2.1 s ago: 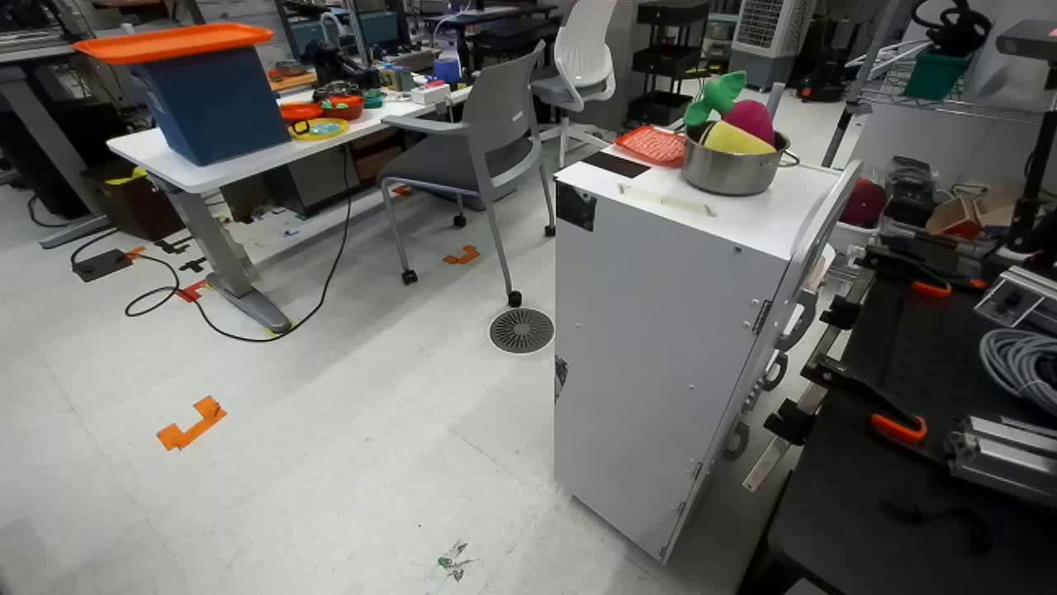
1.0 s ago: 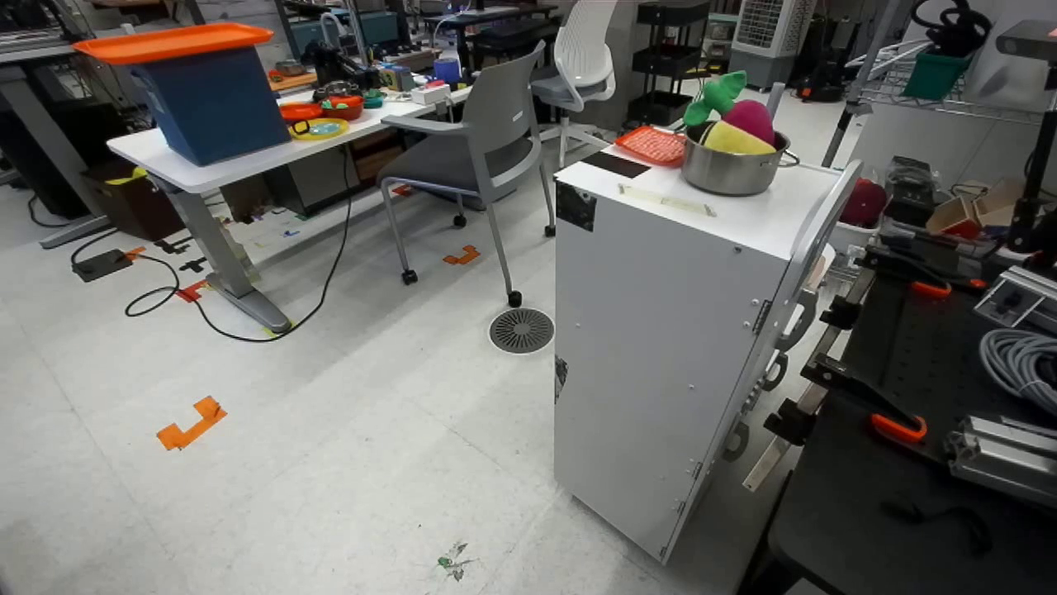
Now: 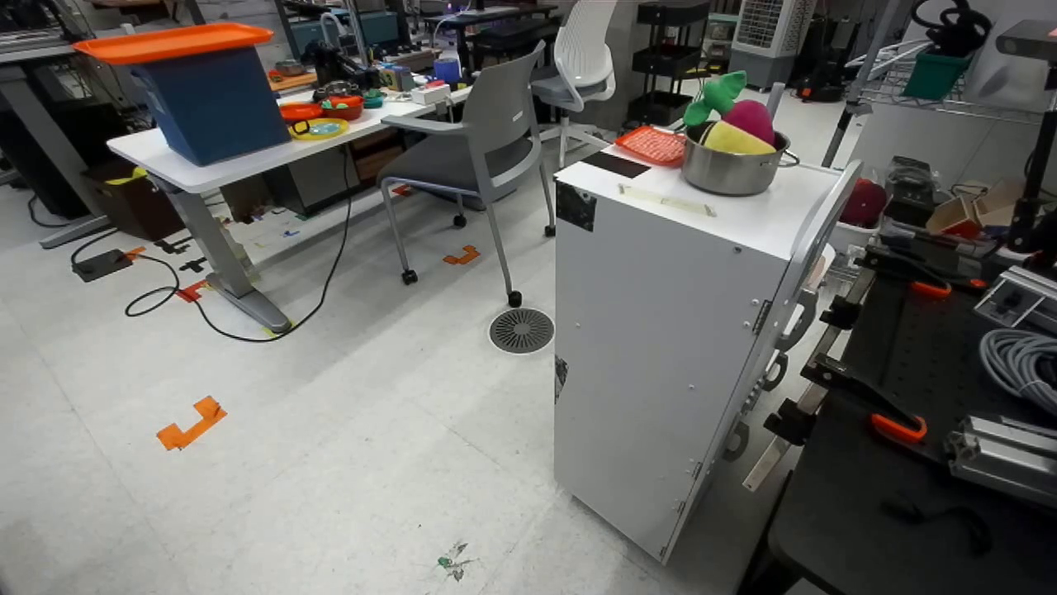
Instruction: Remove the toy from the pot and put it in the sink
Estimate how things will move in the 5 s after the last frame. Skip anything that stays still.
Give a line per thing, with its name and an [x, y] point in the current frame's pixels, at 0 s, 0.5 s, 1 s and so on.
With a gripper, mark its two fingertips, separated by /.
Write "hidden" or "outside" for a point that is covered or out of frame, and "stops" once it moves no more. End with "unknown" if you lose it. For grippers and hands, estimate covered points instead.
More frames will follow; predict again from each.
gripper: outside outside outside outside outside outside [838, 3]/[801, 10] [802, 44]/[759, 59] [792, 66]/[748, 81] [790, 66]/[745, 81] [779, 62]/[734, 75]

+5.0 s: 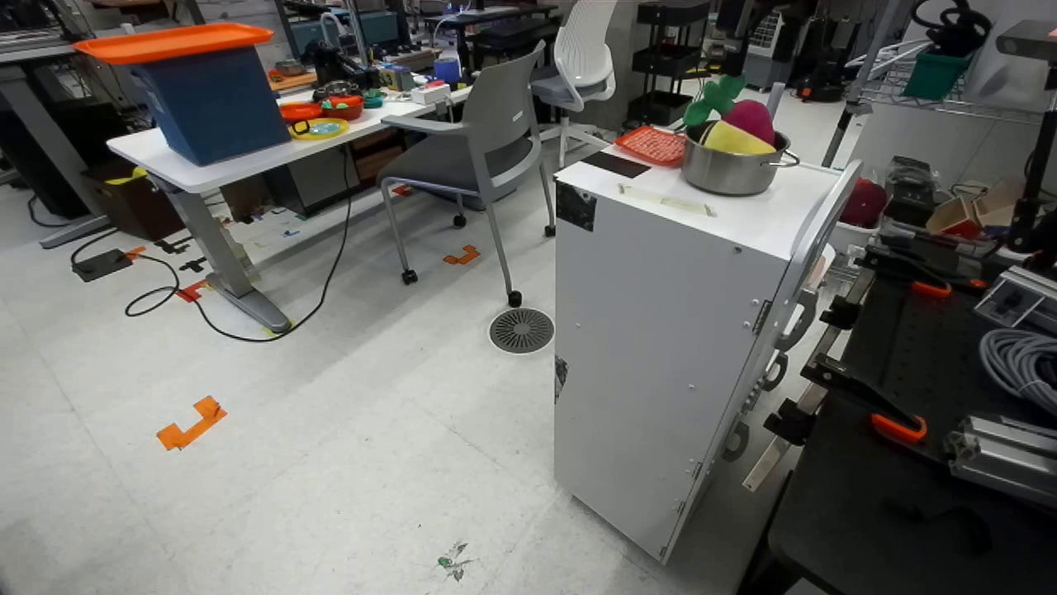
purple plush beet with green leaves: [735, 112] [735, 114] [735, 115] [735, 116] [735, 114] [735, 114] [735, 115] [734, 116] [732, 119] [735, 112] [751, 79]
gripper: [779, 62]/[734, 75] [765, 88]/[735, 100] [750, 106]/[746, 108] [750, 105]/[742, 107] [760, 97]/[729, 107] [767, 92]/[726, 105] [771, 97]/[730, 110] [764, 109]/[737, 118] [752, 116]/[749, 117] [753, 111]/[751, 112] [766, 71]/[764, 72]

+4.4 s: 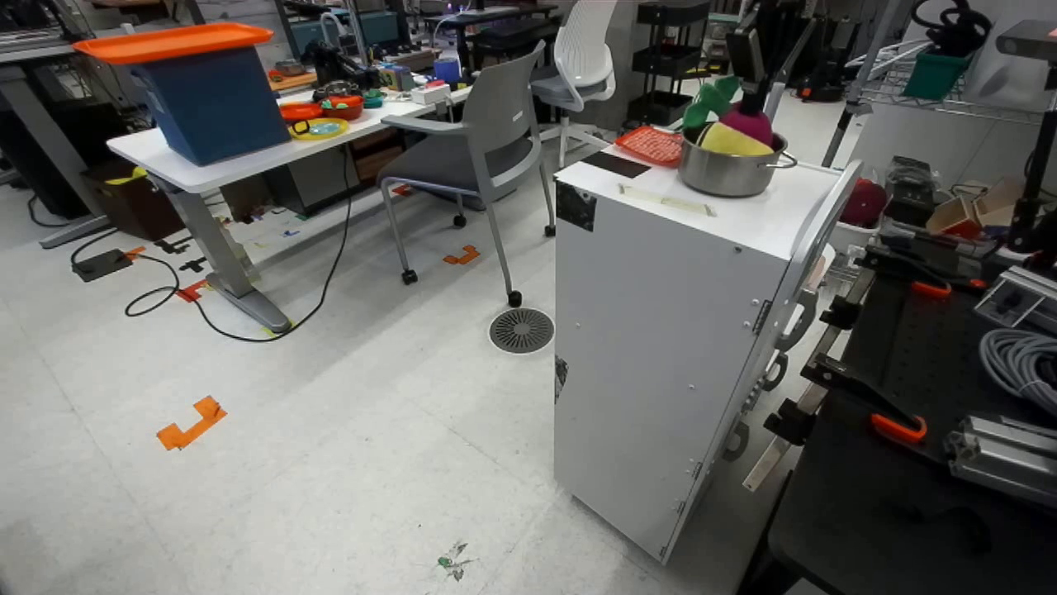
purple plush beet with green leaves: [732, 119] [747, 86] [763, 53] [786, 43] [814, 47] [827, 62] [786, 116] hidden hidden hidden hidden
gripper: [752, 114]/[750, 114] [765, 82]/[764, 83] [775, 34]/[773, 35] [825, 26]/[823, 27] [868, 35]/[865, 36] [851, 44]/[849, 45] [840, 43]/[824, 47] [854, 35]/[804, 44] [851, 31]/[793, 40] outside/[817, 10] [870, 7]/[817, 19]

